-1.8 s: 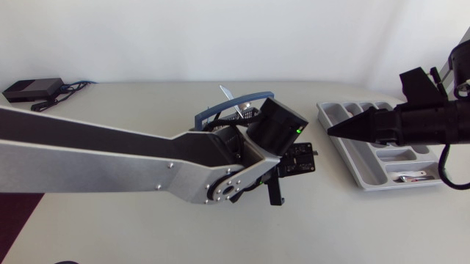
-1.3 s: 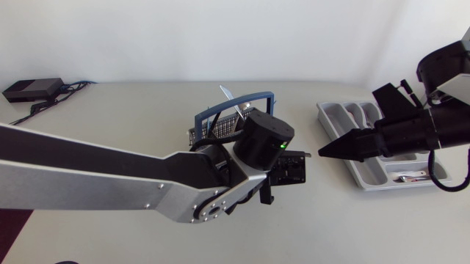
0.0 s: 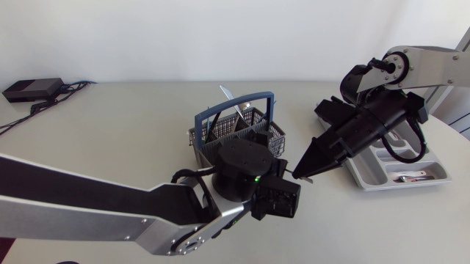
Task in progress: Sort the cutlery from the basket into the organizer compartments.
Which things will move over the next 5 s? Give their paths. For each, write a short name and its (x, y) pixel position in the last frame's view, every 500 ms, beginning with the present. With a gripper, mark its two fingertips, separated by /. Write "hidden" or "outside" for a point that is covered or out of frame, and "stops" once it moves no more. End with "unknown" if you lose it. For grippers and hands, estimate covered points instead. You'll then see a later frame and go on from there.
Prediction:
small metal fork: (290, 172) (292, 181) (295, 183) (295, 184) (296, 186) (298, 189) (299, 189) (302, 190) (309, 182) (341, 165) (378, 165)
robot's left gripper: (285, 166)/(285, 166) (286, 174)/(286, 174) (289, 175)/(289, 175) (289, 176)/(289, 176) (290, 177)/(290, 177) (291, 180)/(291, 180) (293, 180)/(293, 181) (292, 173)/(290, 182) (279, 146)/(279, 170) (255, 124)/(260, 151) (227, 102)/(238, 129)
robot's right gripper: (293, 179)/(299, 180) (292, 182)/(295, 182) (291, 191)/(295, 190) (293, 183)/(300, 183) (292, 192)/(299, 190) (291, 193)/(294, 193) (295, 197)/(295, 197) (297, 199)/(297, 199) (312, 189)/(312, 189) (347, 175)/(347, 175) (386, 174)/(386, 174)

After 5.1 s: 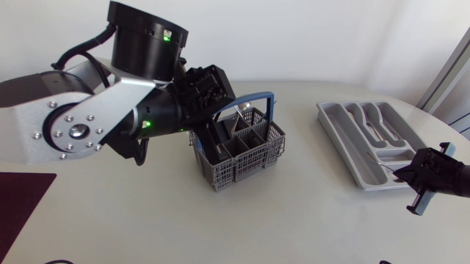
small metal fork: (385, 166) (400, 166) (416, 166) (411, 175) stops
blue straw: (264, 120) (264, 120) (264, 120) (264, 120) (264, 120) (264, 120) (263, 119) (262, 118) (252, 116) (230, 114) (227, 114)
blue straw: hidden hidden hidden hidden (208, 132) (208, 132) (207, 132) (207, 132) (209, 138) (215, 153) (218, 155)
metal table knife: (238, 110) (238, 110) (238, 110) (238, 110) (238, 110) (238, 110) (237, 110) (236, 109) (233, 115) (229, 132) (234, 138)
large metal spoon: (238, 119) (238, 119) (238, 119) (238, 119) (238, 119) (238, 119) (237, 118) (236, 118) (229, 119) (214, 125) (214, 128)
robot's left gripper: (225, 101)/(235, 128) (223, 101)/(234, 127) (221, 101)/(234, 127) (221, 101)/(234, 127) (196, 81)/(211, 107) (168, 108)/(183, 130) (163, 123)/(176, 137) (190, 117)/(193, 119) (196, 136)/(196, 136) (209, 164)/(209, 164) (181, 117)/(181, 117)
robot's right gripper: (392, 175)/(392, 175) (417, 172)/(417, 172) (423, 166)/(423, 166) (416, 179)/(418, 172) (438, 164)/(448, 138) (387, 130)/(407, 104) (312, 147)/(329, 130) (287, 153)/(292, 147) (272, 140)/(272, 139) (266, 121)/(266, 121) (290, 124)/(290, 124)

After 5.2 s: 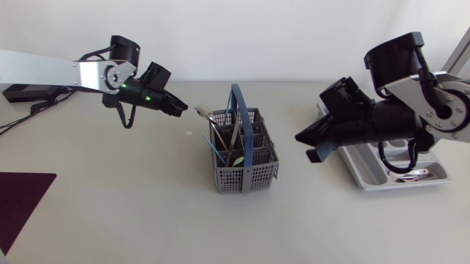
grey cutlery basket with blue handle: (244, 148) (244, 148) (244, 149) (237, 148) (232, 145) (228, 143) (226, 141) stops
blue straw: (227, 114) (227, 114) (219, 120) (201, 130) (192, 133) (188, 134) (185, 135) stops
blue straw: (218, 155) (218, 155) (229, 164) (244, 165) (247, 160) (247, 157) (247, 154) stops
metal table knife: (234, 138) (234, 138) (242, 146) (252, 143) (252, 138) (249, 134) (247, 132) stops
large metal spoon: (214, 128) (214, 128) (211, 136) (204, 148) (200, 151) stops
green plastic spoon: (235, 164) (235, 164) (248, 170) (263, 162) (264, 155) (262, 149) (260, 145) stops
robot's left gripper: (189, 111)/(189, 111) (211, 106)/(211, 106) (207, 130)/(207, 130) (193, 150)/(193, 150) (175, 157)/(175, 157) (185, 148)/(185, 149) (185, 157)/(185, 157) (178, 152)/(178, 152) (167, 123)/(168, 125) (172, 121)/(174, 122) (167, 118)/(170, 121)
robot's right gripper: (295, 141)/(295, 141) (275, 176)/(275, 176) (270, 177)/(270, 177) (282, 154)/(282, 154) (278, 135)/(278, 135) (279, 143)/(279, 143) (269, 144)/(269, 144) (274, 145)/(274, 145) (284, 145)/(293, 138) (283, 148)/(299, 135) (281, 153)/(298, 138)

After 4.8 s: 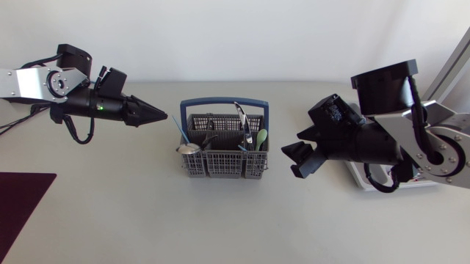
blue straw: (184, 135) (184, 135) (184, 135) (184, 135) (184, 130) (182, 121) (168, 72) (194, 83) (240, 133) (251, 142) (256, 143)
robot's left gripper: (166, 118)/(169, 121) (173, 118)/(176, 121) (177, 121)/(180, 124) (180, 120)/(182, 122) (180, 123)/(180, 123) (177, 105)/(177, 105) (130, 10)/(130, 10) (185, 50)/(185, 50) (234, 102)/(234, 102) (244, 103)/(244, 103) (245, 103)/(245, 103)
robot's right gripper: (281, 152)/(298, 138) (282, 154)/(299, 139) (282, 158)/(299, 143) (282, 161)/(299, 146) (282, 160)/(299, 144) (280, 164)/(298, 146) (284, 148)/(304, 126) (271, 147)/(291, 119) (256, 155)/(273, 129) (246, 160)/(258, 140) (249, 155)/(251, 151)

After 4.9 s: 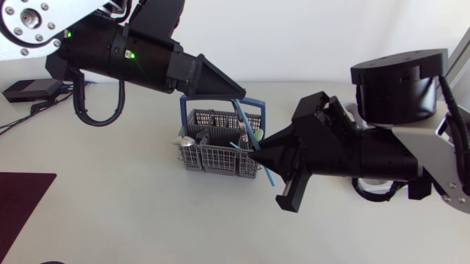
blue straw: (254, 140) (263, 154) (335, 133) (345, 135) (352, 138) (350, 146) stops
robot's left gripper: (245, 103)/(245, 103) (229, 54)/(240, 51) (191, 49)/(209, 54) (203, 124)/(217, 146) (209, 136)/(220, 161) (220, 137)/(232, 160) (229, 136)/(243, 154) (227, 137)/(241, 155) (232, 145)/(237, 151) (237, 148)/(237, 148) (235, 135)/(235, 135)
robot's right gripper: (248, 156)/(252, 150) (259, 168)/(260, 168) (327, 147)/(327, 147) (351, 140)/(351, 140) (348, 147)/(348, 147) (345, 146)/(361, 143) (347, 145)/(370, 141) (348, 144)/(372, 140) (347, 147)/(372, 142) (348, 146)/(373, 141) (341, 148)/(366, 141)

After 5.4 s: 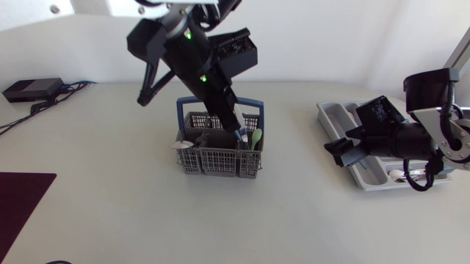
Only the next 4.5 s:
blue straw: (237, 134) (239, 114) (268, 158) (278, 167) (278, 164) (285, 160) (328, 151) (351, 147) (358, 149) (355, 155)
robot's left gripper: (229, 118)/(229, 118) (227, 94)/(227, 94) (256, 135)/(256, 135) (266, 144)/(266, 144) (267, 141)/(268, 141) (275, 124)/(279, 127) (239, 70)/(243, 72) (224, 119)/(227, 121) (224, 126)/(228, 129) (221, 125)/(236, 140)
robot's right gripper: (323, 148)/(346, 136) (299, 145)/(321, 122) (281, 171)/(298, 141) (268, 173)/(280, 151) (270, 171)/(273, 165) (274, 175)/(274, 174) (320, 162)/(320, 162) (356, 140)/(357, 140) (354, 149)/(355, 149) (348, 150)/(363, 148)

